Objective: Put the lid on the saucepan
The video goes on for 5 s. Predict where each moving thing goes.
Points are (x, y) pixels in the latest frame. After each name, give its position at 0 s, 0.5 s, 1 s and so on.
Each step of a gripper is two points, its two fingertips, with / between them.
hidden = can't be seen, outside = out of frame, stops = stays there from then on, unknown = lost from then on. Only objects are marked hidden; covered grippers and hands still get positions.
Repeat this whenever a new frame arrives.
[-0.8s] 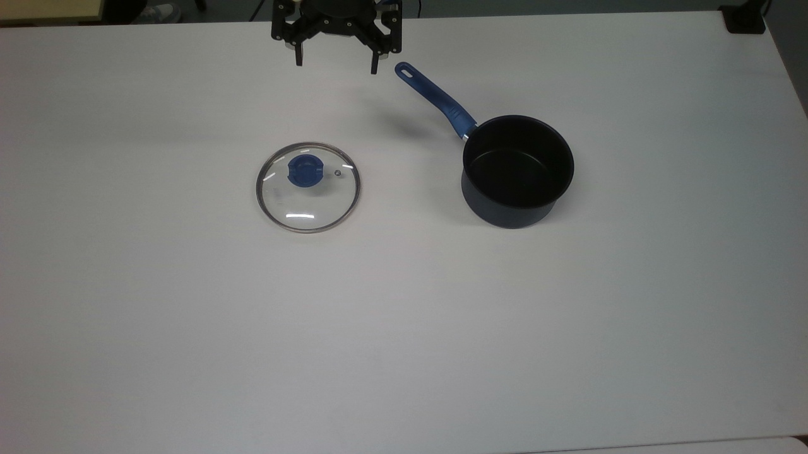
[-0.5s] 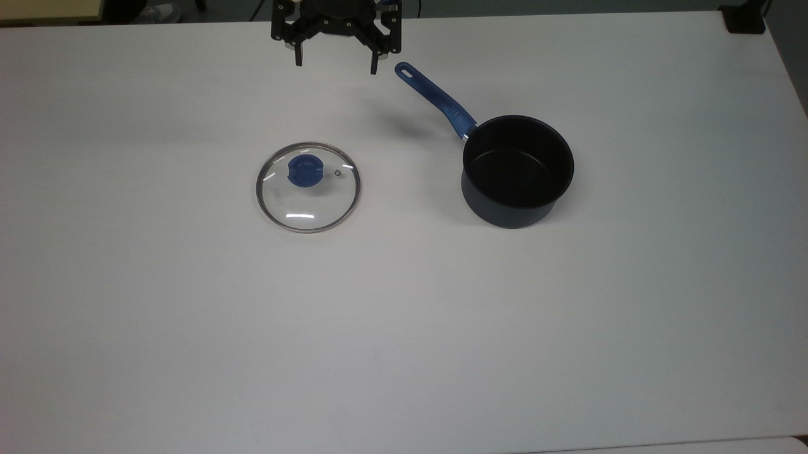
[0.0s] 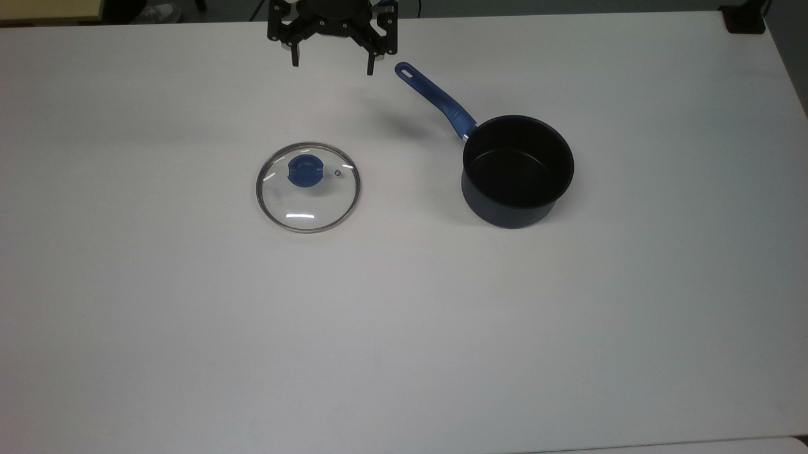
glass lid with blue knob: (308, 187) (308, 187) (308, 187) (308, 187) (308, 187) (307, 186) (312, 176) (388, 156) (472, 143) (515, 142) (522, 152)
gripper: (300, 61)/(367, 69) (299, 70)/(365, 76) (296, 129)/(356, 131) (284, 149)/(341, 148) (276, 162)/(328, 162) (285, 178)/(326, 177) (291, 172)/(324, 171) (358, 150)/(393, 149) (471, 134)/(506, 132) (503, 137)/(537, 135) (509, 145)/(543, 143)

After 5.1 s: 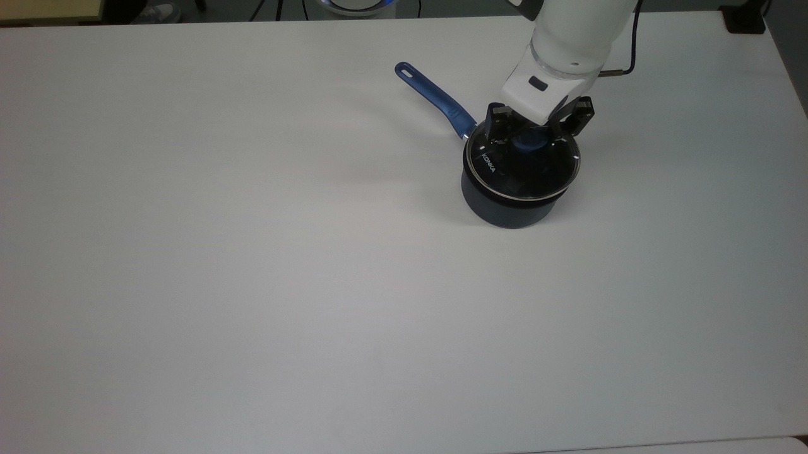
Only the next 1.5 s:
gripper: (509, 147)/(544, 145) (510, 151)/(548, 150) (492, 139)/(551, 138) (367, 94)/(433, 95)

